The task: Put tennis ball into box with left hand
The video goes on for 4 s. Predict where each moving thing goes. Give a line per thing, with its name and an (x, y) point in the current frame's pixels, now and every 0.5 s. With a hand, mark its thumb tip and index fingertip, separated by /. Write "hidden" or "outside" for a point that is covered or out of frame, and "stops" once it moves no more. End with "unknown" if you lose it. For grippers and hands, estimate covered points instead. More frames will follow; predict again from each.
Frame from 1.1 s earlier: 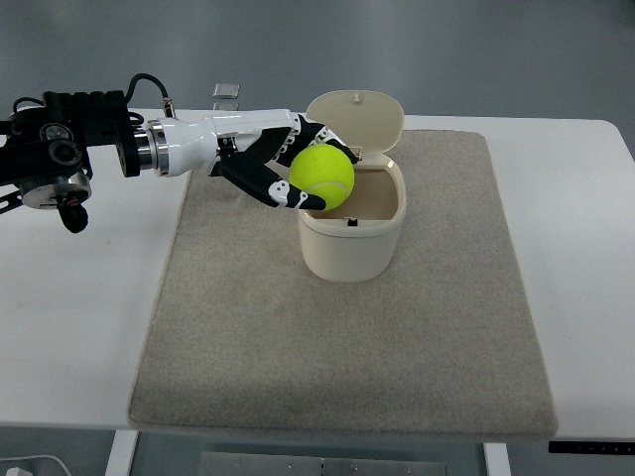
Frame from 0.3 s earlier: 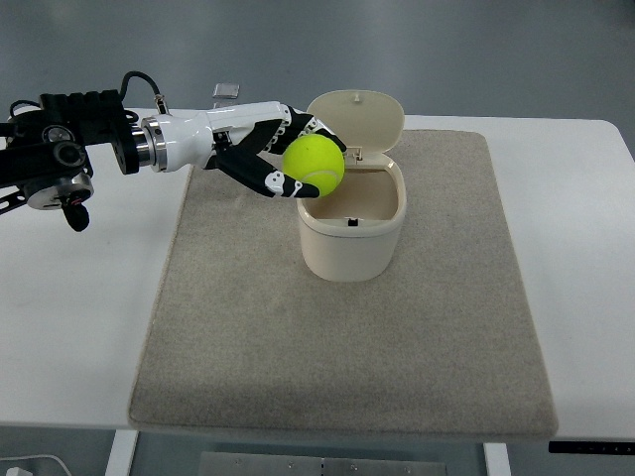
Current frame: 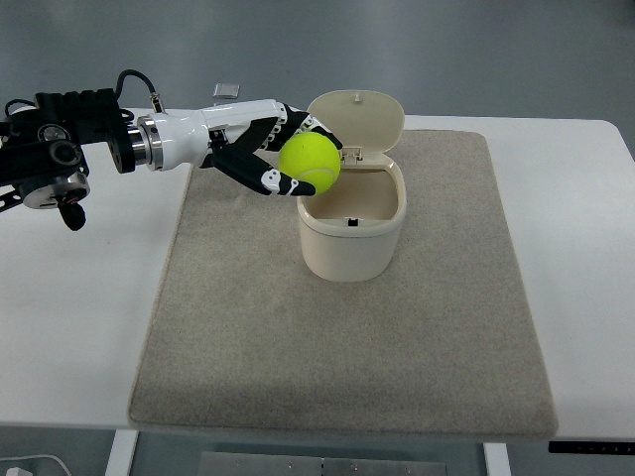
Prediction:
yellow tennis ball: (310, 164) (303, 165) (301, 174) (369, 229) (364, 232) stops
black and white robot hand: (315, 190)/(341, 146) (308, 192)/(337, 142) (305, 197)/(338, 114) (309, 202)/(346, 112) outside outside (189, 39)/(156, 7) (203, 55)/(172, 24) (214, 65)/(185, 35)

